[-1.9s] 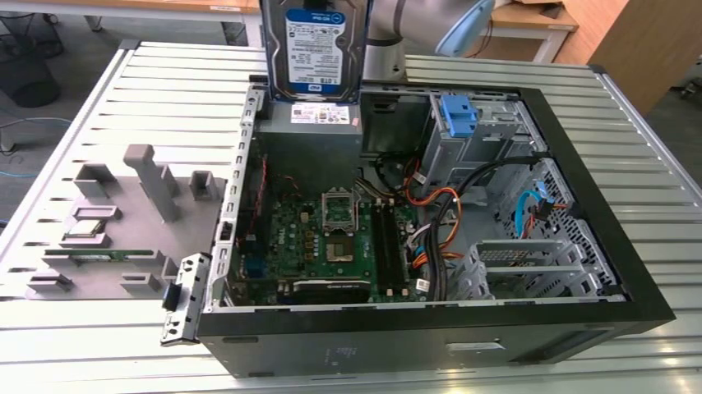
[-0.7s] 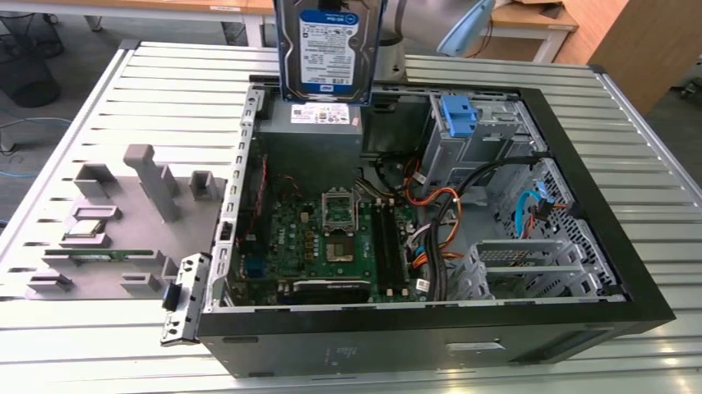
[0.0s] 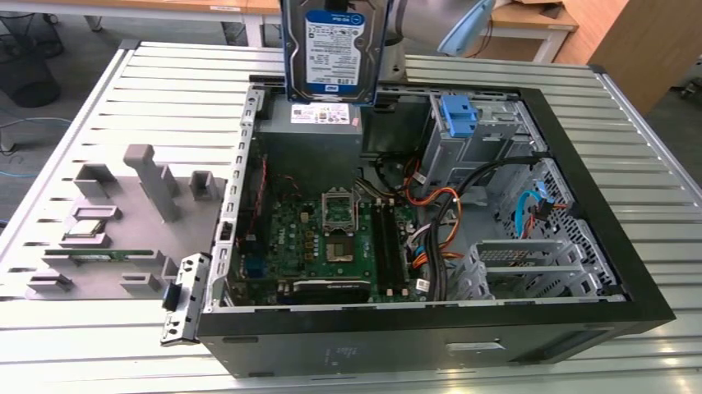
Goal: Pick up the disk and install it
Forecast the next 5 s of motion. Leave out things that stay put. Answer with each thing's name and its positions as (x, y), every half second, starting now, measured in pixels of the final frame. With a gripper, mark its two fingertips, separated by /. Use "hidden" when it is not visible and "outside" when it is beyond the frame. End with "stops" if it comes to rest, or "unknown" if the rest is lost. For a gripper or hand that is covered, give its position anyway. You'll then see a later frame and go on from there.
hard disk in blue caddy: (333, 41) (333, 41) (335, 41) (340, 41) (344, 41) (349, 42) (356, 42) (362, 43) (370, 43) (374, 43) (376, 43)
gripper: outside/(331, 13) outside/(332, 13) outside/(332, 13) (336, 0)/(336, 13) (342, 0)/(342, 13) (348, 0)/(349, 13) (355, 1)/(356, 14) (363, 1)/(364, 14) (371, 1)/(372, 14) stops

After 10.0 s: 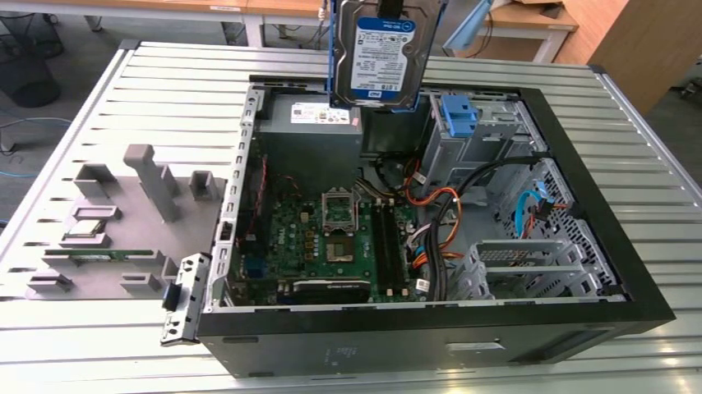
hard disk in blue caddy: (381, 46) (383, 47) (385, 47) (386, 48) (386, 50) (388, 53) (388, 56) (390, 61) (392, 67) (395, 75) (397, 82)
gripper: (382, 5)/(384, 19) (384, 5)/(386, 19) (387, 5)/(389, 19) (388, 6)/(390, 20) (388, 8)/(390, 21) (389, 10)/(391, 24) (391, 13)/(393, 27) (392, 18)/(395, 32) (395, 24)/(397, 39) (397, 31)/(400, 47) (400, 38)/(403, 54)

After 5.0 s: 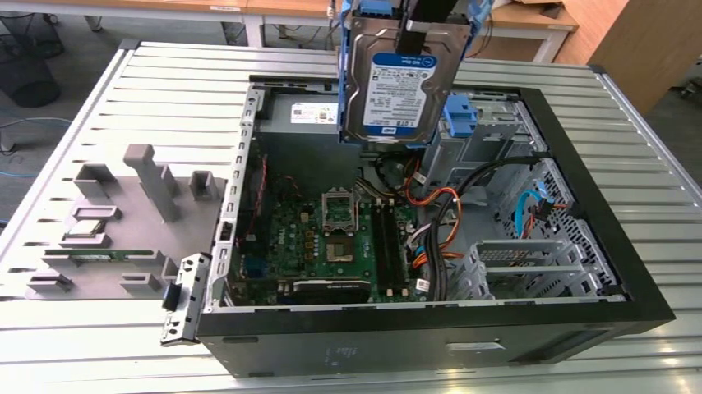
hard disk in blue caddy: (397, 82) (400, 90) (404, 97) (407, 105) (410, 112) (414, 118) (421, 120) (430, 121) (446, 121) (463, 122) (479, 123)
gripper: (400, 38)/(403, 54) (403, 45)/(406, 62) (406, 53)/(409, 70) (409, 60)/(412, 79) (412, 68)/(416, 87) (414, 73)/(418, 93) (420, 74)/(424, 94) (436, 74)/(441, 94) (455, 75)/(461, 95) (473, 75)/(480, 95) (489, 76)/(497, 96)

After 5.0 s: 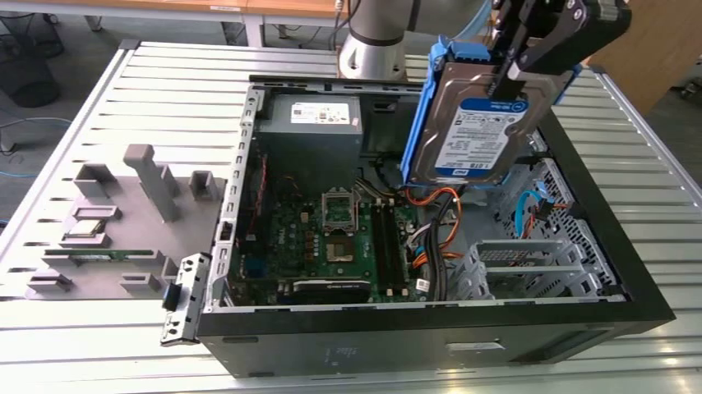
hard disk in blue caddy: (479, 123) (488, 127) (495, 133) (500, 141) (506, 149) (511, 157) (517, 165) (523, 172) (534, 179) (546, 184) (560, 189)
gripper: (489, 76)/(497, 96) (496, 79)/(504, 99) (504, 86)/(512, 107) (511, 93)/(519, 115) (517, 101)/(526, 124) (523, 109)/(533, 133) (530, 118)/(540, 142) (538, 125)/(548, 150) (548, 132)/(559, 157) (562, 136)/(574, 162) (577, 141)/(590, 167)

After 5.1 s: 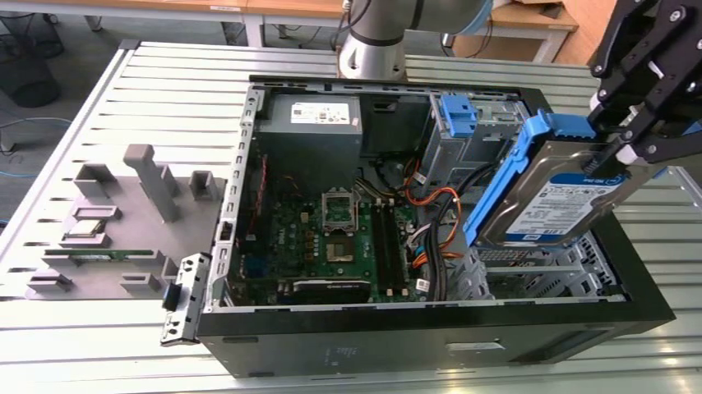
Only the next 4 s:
hard disk in blue caddy: (563, 190) (572, 192) (574, 192) (579, 193) (581, 196) (578, 200) (577, 203) (576, 206) (574, 208)
gripper: (580, 142)/(594, 168) (592, 144)/(605, 170) (592, 144)/(606, 170) (601, 144)/(615, 170) (601, 149)/(615, 175) (599, 154)/(612, 180) (599, 157)/(613, 183) (597, 160)/(610, 186) (595, 163)/(608, 188)

